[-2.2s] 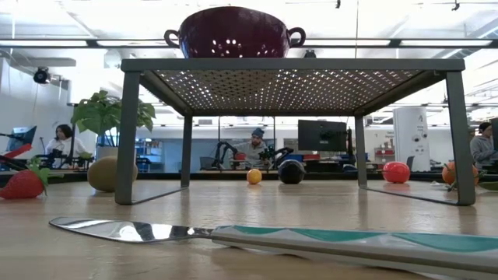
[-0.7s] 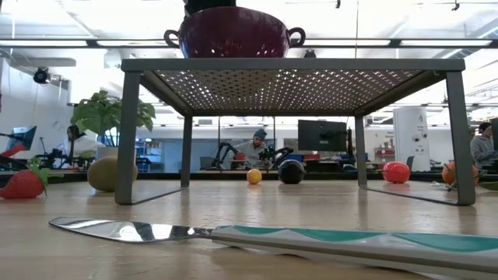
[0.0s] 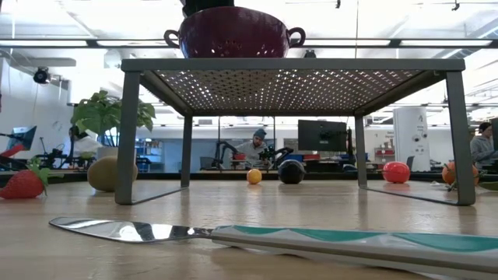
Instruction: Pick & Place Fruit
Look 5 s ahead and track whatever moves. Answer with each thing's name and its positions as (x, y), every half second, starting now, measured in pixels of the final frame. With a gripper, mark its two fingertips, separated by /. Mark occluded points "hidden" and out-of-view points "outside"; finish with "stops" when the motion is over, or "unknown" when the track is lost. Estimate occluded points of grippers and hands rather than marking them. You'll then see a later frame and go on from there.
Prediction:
robot's left gripper: (240, 51)/(245, 40) (236, 5)/outside outside outside outside outside outside outside outside outside outside

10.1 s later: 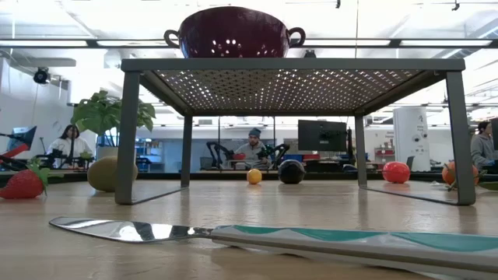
robot's left gripper: outside outside outside outside (255, 3)/outside (247, 45)/(254, 36) (242, 54)/(249, 45) (241, 55)/(249, 42) (237, 21)/(243, 1) (198, 1)/outside outside
robot's right gripper: outside outside outside outside outside outside outside outside outside outside/(401, 8) (413, 4)/(404, 14)

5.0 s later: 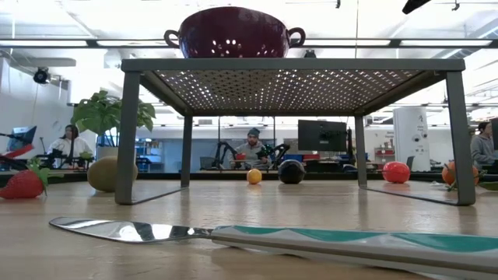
robot's right gripper: (413, 4)/(404, 14) (410, 4)/(402, 13) (409, 4)/(402, 13) (409, 3)/(402, 13) (409, 3)/(401, 13) (408, 3)/(402, 13) (409, 2)/(401, 13) (408, 3)/(402, 12) (410, 3)/(401, 13) outside outside

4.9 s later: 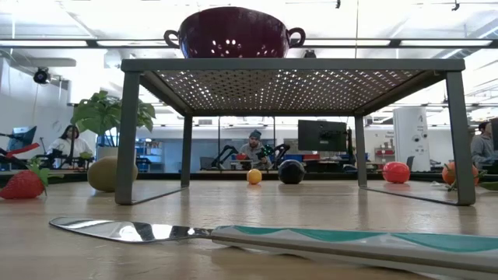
robot's left gripper: outside outside outside outside outside (228, 10)/outside (228, 41)/(232, 35) (223, 55)/(226, 50) (221, 57)/(225, 49) (208, 12)/outside outside

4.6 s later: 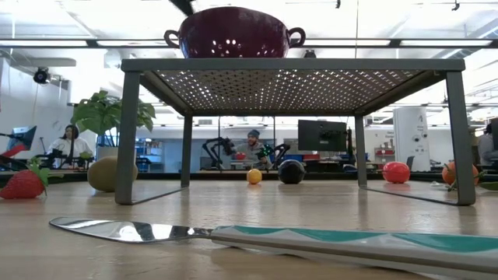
red toy strawberry: (25, 184) (25, 184) (25, 184) (25, 184) (25, 184) (25, 184) (25, 184) (25, 184) (25, 184) (28, 175) (36, 155)
robot's left gripper: (192, 9)/outside outside (77, 20)/(69, 13) (41, 103)/(34, 99) (9, 156)/(10, 149) (14, 166)/(16, 155) (26, 181)/(27, 177) (38, 181)/(42, 179) (32, 183)/(34, 181) (22, 183)/(23, 181) (28, 159)/(28, 152)

